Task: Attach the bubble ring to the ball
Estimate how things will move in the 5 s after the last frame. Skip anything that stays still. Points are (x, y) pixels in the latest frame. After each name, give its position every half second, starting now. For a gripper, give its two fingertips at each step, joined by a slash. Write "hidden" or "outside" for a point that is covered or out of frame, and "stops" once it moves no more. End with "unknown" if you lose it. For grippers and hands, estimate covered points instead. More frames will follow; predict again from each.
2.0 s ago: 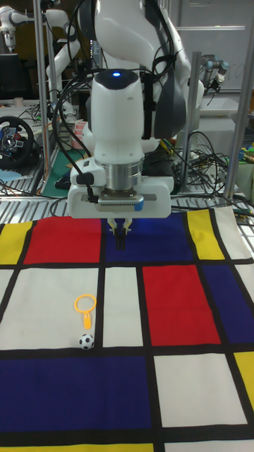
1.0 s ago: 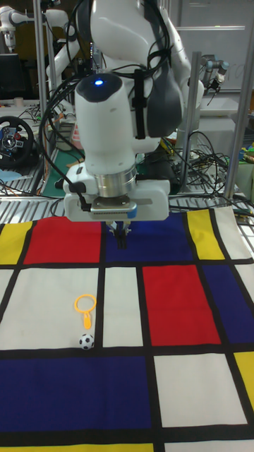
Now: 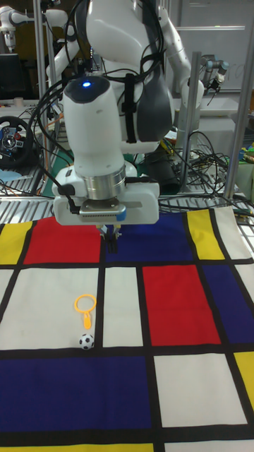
robot gripper: (110, 253)/(115, 253) (110, 253)/(115, 253) (110, 253)/(115, 253) (108, 254)/(114, 255) (105, 258)/(111, 258) (101, 263)/(107, 264) (96, 271)/(101, 271) (94, 274)/(99, 275) (92, 277)/(98, 277) (90, 284)/(95, 284) (88, 290)/(93, 291)

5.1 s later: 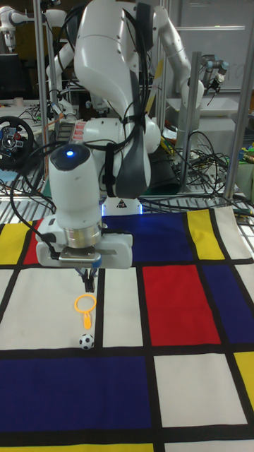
robot gripper: (87, 292)/(92, 292) (88, 297)/(93, 298) (87, 300)/(92, 300) (87, 303)/(92, 303) (86, 306)/(91, 306) (86, 306)/(91, 306) (87, 308)/(91, 308) (88, 310)/(93, 310) (88, 314)/(93, 314) (87, 319)/(92, 319) (87, 322)/(91, 322)

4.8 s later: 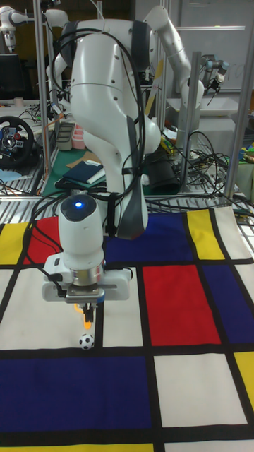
robot gripper: (87, 322)/(92, 322) (86, 322)/(91, 322) (85, 323)/(90, 323) (82, 323)/(93, 323) (77, 323)/(99, 323) (72, 323)/(104, 323) (70, 324)/(106, 323) (70, 325)/(106, 324) (72, 326)/(105, 325) (78, 326)/(99, 325) (85, 326)/(93, 326)

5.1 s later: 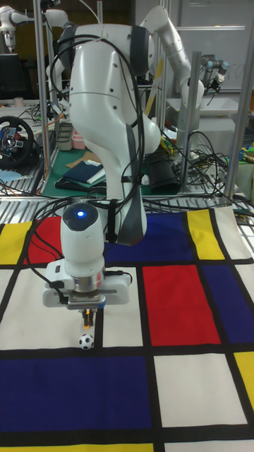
robot gripper: (86, 326)/(91, 326) (86, 325)/(91, 325) (86, 325)/(91, 325) (82, 324)/(95, 324) (76, 324)/(101, 324) (76, 321)/(105, 322) (75, 319)/(108, 320) (75, 318)/(111, 319) (75, 319)/(111, 319) stops

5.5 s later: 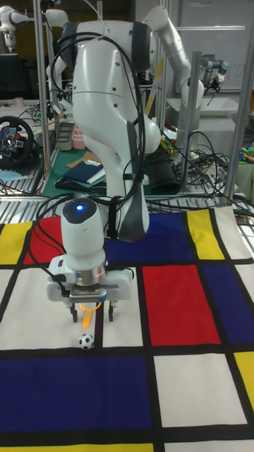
orange bubble ring: (89, 309) (89, 309) (89, 309) (92, 309) (94, 309) (94, 309) (94, 309) (94, 306) (94, 302) (95, 304) (96, 308)
robot gripper: (75, 322)/(111, 321) (75, 322)/(111, 322) (75, 323)/(111, 322) (82, 323)/(105, 322) (88, 323)/(98, 322) (89, 323)/(97, 322) (89, 323)/(97, 322) (89, 320)/(97, 320) (87, 315)/(96, 315) (87, 316)/(96, 318) (87, 320)/(96, 322)

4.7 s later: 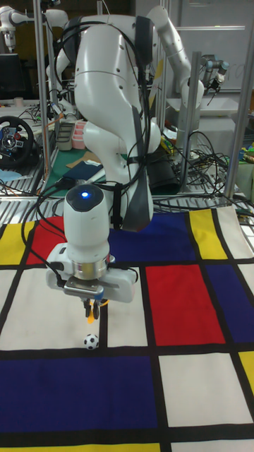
orange bubble ring: (96, 305) (96, 310) (92, 318) (86, 328) (86, 336) (85, 343) (84, 347) stops
robot gripper: (87, 317)/(96, 319) (87, 322)/(95, 324) (82, 329)/(90, 333) (75, 338)/(84, 343) (74, 345)/(83, 350) (74, 352)/(82, 357) (73, 356)/(81, 361) stops

